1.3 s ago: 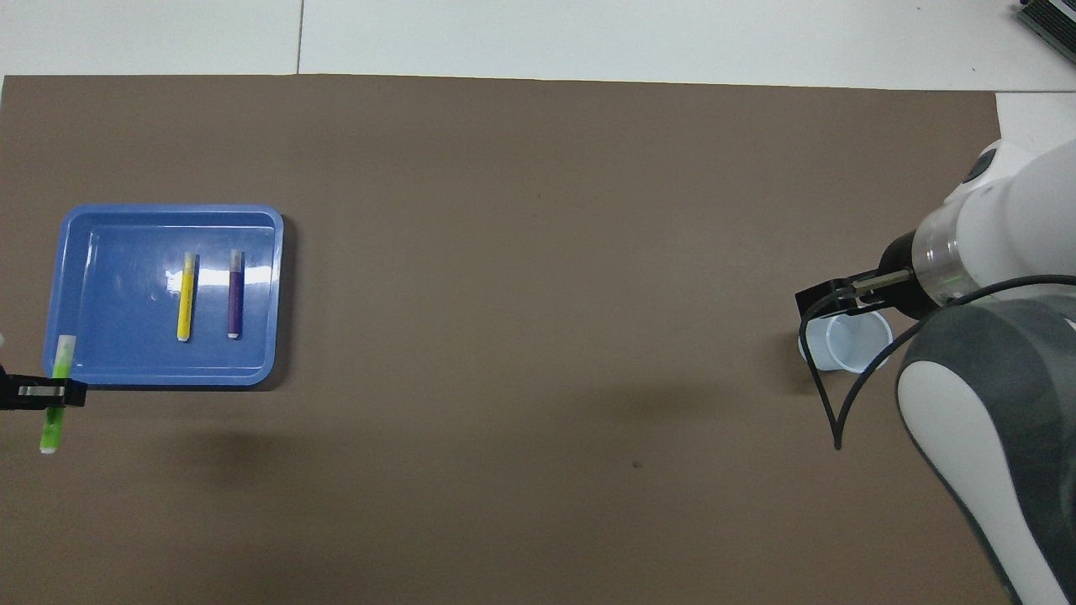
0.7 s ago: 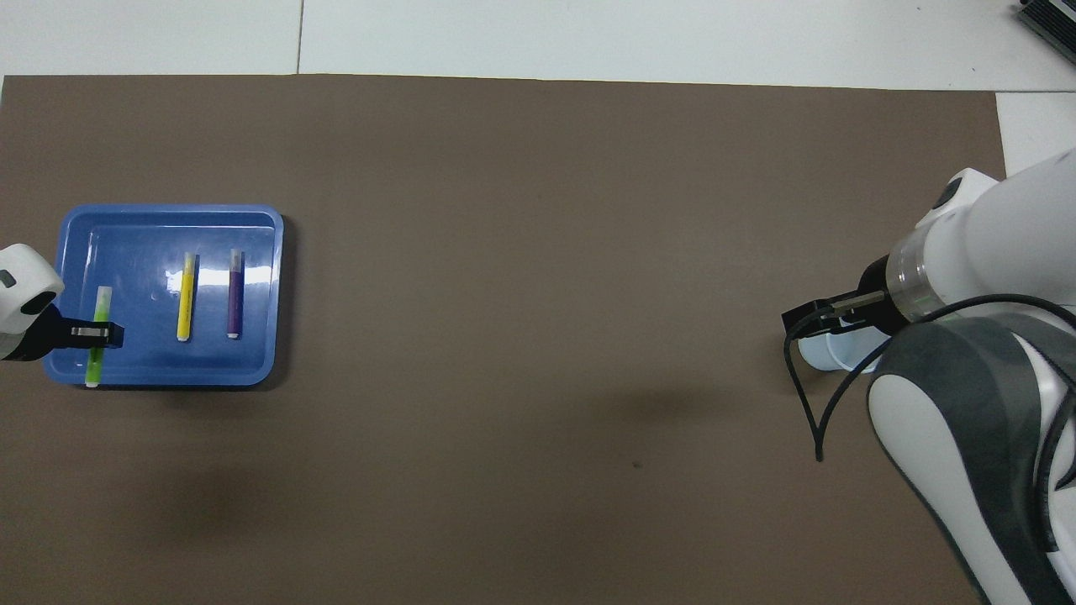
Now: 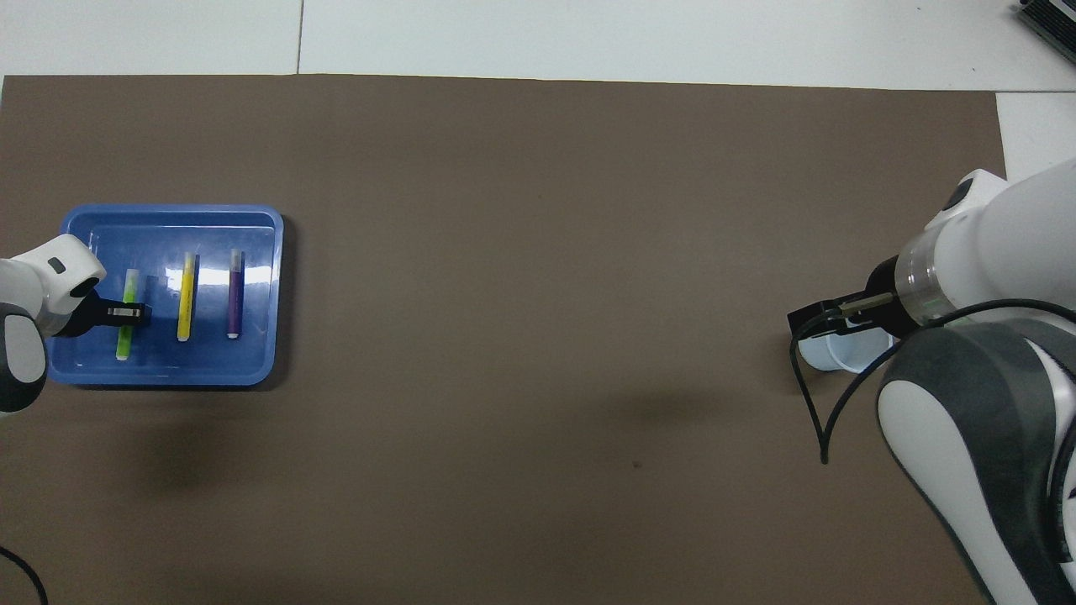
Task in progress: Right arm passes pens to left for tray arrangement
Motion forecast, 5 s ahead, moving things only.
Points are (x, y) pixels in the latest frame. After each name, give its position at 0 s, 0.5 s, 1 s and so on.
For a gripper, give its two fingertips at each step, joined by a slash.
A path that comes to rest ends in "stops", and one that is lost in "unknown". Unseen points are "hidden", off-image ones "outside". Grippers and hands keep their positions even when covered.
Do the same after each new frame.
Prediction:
robot's left gripper: (138, 316)/(127, 316) (144, 311)/(121, 311) (159, 312)/(110, 309) (140, 298)/(76, 295) (128, 275)/(57, 276) (131, 244)/(49, 248) (106, 256)/(13, 261) (81, 269)/outside (100, 260)/(3, 263) (121, 252)/(26, 254) (112, 245)/(15, 248)
robot's right gripper: (878, 314)/(799, 329) (878, 299)/(800, 312) (907, 295)/(829, 303) (936, 300)/(853, 309) (955, 296)/(870, 303) (962, 296)/(877, 301) (963, 292)/(878, 297) (952, 279)/(868, 285) (950, 267)/(868, 271) stops

